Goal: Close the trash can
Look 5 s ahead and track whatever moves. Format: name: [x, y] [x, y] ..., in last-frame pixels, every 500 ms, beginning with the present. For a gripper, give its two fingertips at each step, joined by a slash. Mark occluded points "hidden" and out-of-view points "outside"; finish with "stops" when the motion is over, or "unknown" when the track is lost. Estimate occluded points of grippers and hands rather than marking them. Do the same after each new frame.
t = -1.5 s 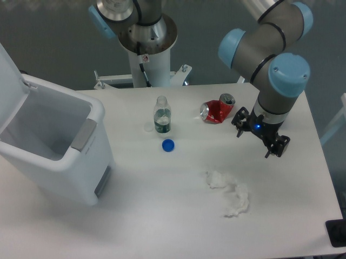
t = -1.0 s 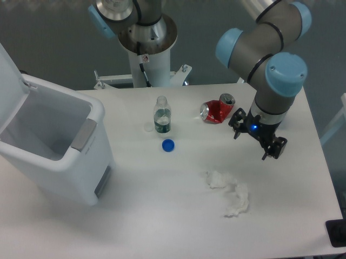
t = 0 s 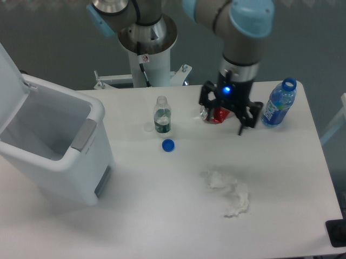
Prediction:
gripper: [241, 132]/[211, 119] [180, 111]/[169, 107] [109, 71]/[107, 70] [24, 41]/[24, 41] outside outside outside outside outside outside outside

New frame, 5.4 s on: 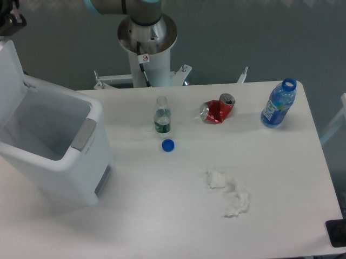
white trash can lid: [8, 84] [9, 86] [10, 89] [21, 102] [33, 113] [37, 118] stops
gripper: outside outside [12, 64]/[12, 64] [36, 86]/[36, 86] [61, 109]/[61, 109] [67, 121]/[67, 121] [71, 127]/[71, 127] [72, 129]/[72, 129] [72, 132]/[72, 132] stops

